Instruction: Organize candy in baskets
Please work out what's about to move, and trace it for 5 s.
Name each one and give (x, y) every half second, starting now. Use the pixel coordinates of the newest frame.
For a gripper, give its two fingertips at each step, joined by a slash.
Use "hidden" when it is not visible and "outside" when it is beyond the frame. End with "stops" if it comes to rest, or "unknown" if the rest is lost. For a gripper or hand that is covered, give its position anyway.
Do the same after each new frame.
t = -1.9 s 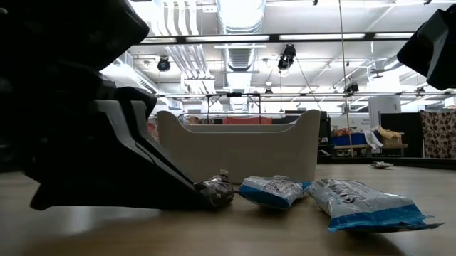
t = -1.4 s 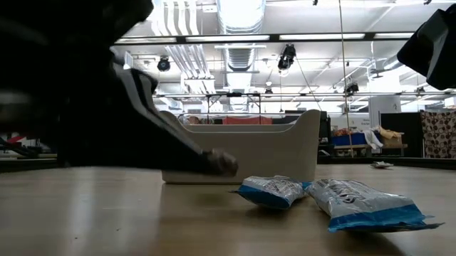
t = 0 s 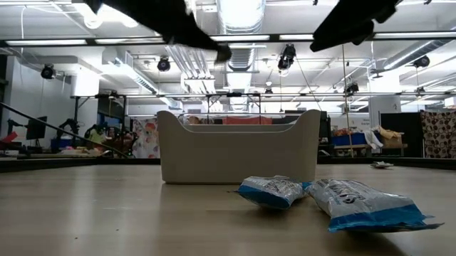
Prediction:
small brown wrapped candy: (223, 54) (221, 83) hidden hidden hidden hidden hidden hidden hidden hidden hidden
robot's left gripper: (218, 44)/(218, 44) (208, 82)/(208, 82) (222, 105)/(222, 105) (220, 110)/(222, 110) (211, 66)/(213, 63) (194, 26)/(194, 20) (193, 22)/(193, 15) (193, 22)/(193, 15) (193, 22)/(193, 15) (192, 28)/(192, 21) (195, 34)/(194, 28)
robot's right gripper: (316, 40)/(313, 49) (295, 61)/(298, 64) (297, 70)/(301, 73) (298, 71)/(302, 74) (311, 65)/(315, 77) (386, 88)/(392, 99) outside outside outside outside outside

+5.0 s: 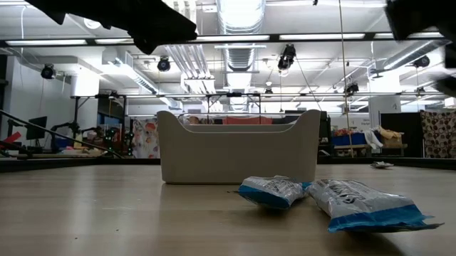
small dark wrapped candy: hidden (296, 26) (265, 63) (249, 105) (247, 116) hidden hidden hidden hidden hidden hidden
robot's left gripper: (195, 34)/(194, 28) (199, 35)/(199, 29) (197, 39)/(199, 34) (198, 42)/(200, 39) (198, 42)/(200, 39) (196, 47)/(199, 42) (205, 46)/(205, 39) (211, 7)/outside (254, 49)/(244, 39) (281, 115)/(278, 132) (273, 148)/(269, 177)
robot's right gripper: outside (312, 22)/(312, 23) (259, 54)/(259, 54) (248, 109)/(248, 109) (246, 114)/(251, 116) (292, 96)/(300, 101) (332, 49)/(334, 59) (413, 40)/(403, 54) (415, 78)/(394, 86) (355, 122)/(348, 123) (345, 106)/(341, 108)

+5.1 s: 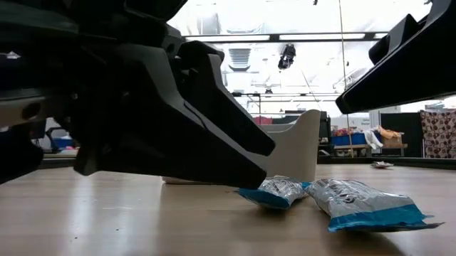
silver and blue Hershey's bar: (274, 191) (278, 189) (280, 190) (288, 188) (302, 187) (310, 188) (314, 188) (316, 187) (317, 187) stops
silver and blue Hershey's bar: (366, 205) (366, 205) (364, 205) (354, 204) (340, 203) (340, 202) (341, 202) (335, 199) (323, 195) (312, 190) (315, 152)
robot's left gripper: (273, 148)/(269, 177) (271, 155)/(268, 183) (268, 162)/(264, 191) (273, 184)/(272, 214) (271, 199)/(271, 199) (260, 192)/(260, 194) (262, 167)/(262, 168) (260, 129)/(260, 130) (226, 26)/(225, 25) (223, 13)/(223, 12) (234, 12)/(234, 12)
robot's right gripper: (345, 105)/(340, 107) (344, 103)/(339, 105) (345, 120)/(341, 122) (344, 120)/(340, 122) (342, 122)/(339, 124) (350, 145)/(346, 145) (349, 134)/(337, 133) (393, 136)/(348, 134) (379, 186)/(335, 163) (338, 236)/(319, 215) (325, 167)/(322, 165)

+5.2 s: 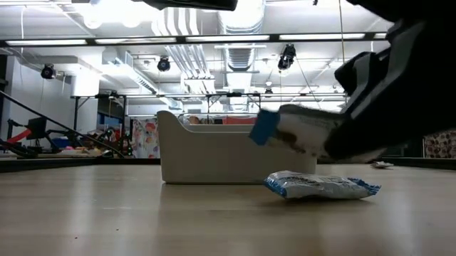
silver and blue Hershey's bar: (317, 133) (267, 77) hidden hidden hidden hidden hidden hidden hidden hidden hidden
small silver wrapped candy: (381, 165) (381, 165) (381, 165) (381, 165) (381, 165) (381, 165) (381, 165) (378, 164) (343, 132) (267, 93) hidden
robot's left gripper: (235, 1)/(235, 1) (215, 4)/(215, 4) (175, 28)/(175, 28) (174, 28)/(174, 28) (177, 31)/(177, 31) (168, 45)/(168, 45) (168, 36)/(168, 36) (168, 37)/(168, 37) (168, 37)/(168, 37) (169, 32)/(169, 32) (169, 32)/(169, 32)
robot's right gripper: (326, 151)/(323, 150) (276, 33)/(276, 36) (241, 73)/(242, 76) (275, 76)/(282, 76) (355, 119)/(364, 115) (368, 137)/(379, 136) (376, 159)/(388, 157) (382, 176)/(384, 176) (348, 137)/(349, 137) (266, 86)/(266, 87) (248, 111)/(251, 113)

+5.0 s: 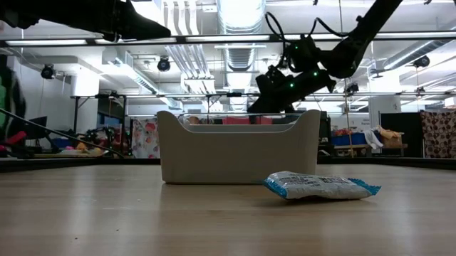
silver and blue Hershey's bar: (321, 186) (321, 186) (321, 186) (321, 186) (321, 186) (321, 186) (321, 186) (322, 186) (327, 185) (328, 183) (314, 80)
robot's left gripper: (169, 32)/(169, 32) (169, 31)/(169, 31) (193, 16)/(193, 16) outside (236, 30)/(234, 21) (279, 97)/(304, 101) (299, 162)/(341, 194) (290, 162)/(325, 188) (307, 182)/(322, 194) (311, 175)/(315, 179) (307, 73)/(311, 73)
robot's right gripper: (248, 111)/(251, 113) (256, 92)/(262, 96) (292, 49)/(293, 56) (359, 21)/(353, 33) (423, 45)/(407, 58) (444, 51)/(424, 65) (445, 66)/(426, 78) (445, 91)/(426, 101) (435, 82)/(418, 93) (435, 78)/(418, 90) (427, 76)/(411, 87)

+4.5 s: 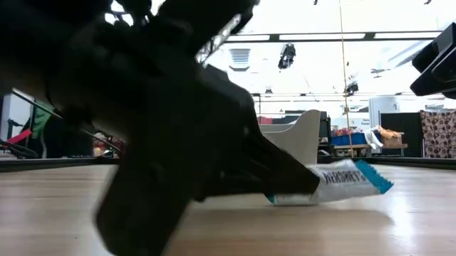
silver and blue Hershey's bar: (328, 183) (314, 80) (287, 47) (252, 61) (216, 75) (202, 71) (202, 54) (205, 56) (212, 84) (219, 112) hidden
robot's left gripper: (311, 175)/(315, 179) (307, 73)/(311, 73) (257, 9)/(258, 8) (201, 12)/(200, 11) (201, 67)/(201, 67) (199, 78)/(199, 78) (195, 83)/(195, 83) (206, 47)/(206, 47) (210, 88)/(210, 88) (220, 104)/(220, 104) (214, 103)/(211, 100)
robot's right gripper: (435, 78)/(418, 90) (427, 76)/(411, 87) (408, 72)/(395, 81) (340, 72)/(334, 76) (282, 61)/(279, 65) (280, 72)/(279, 74) (280, 88)/(282, 89) stops

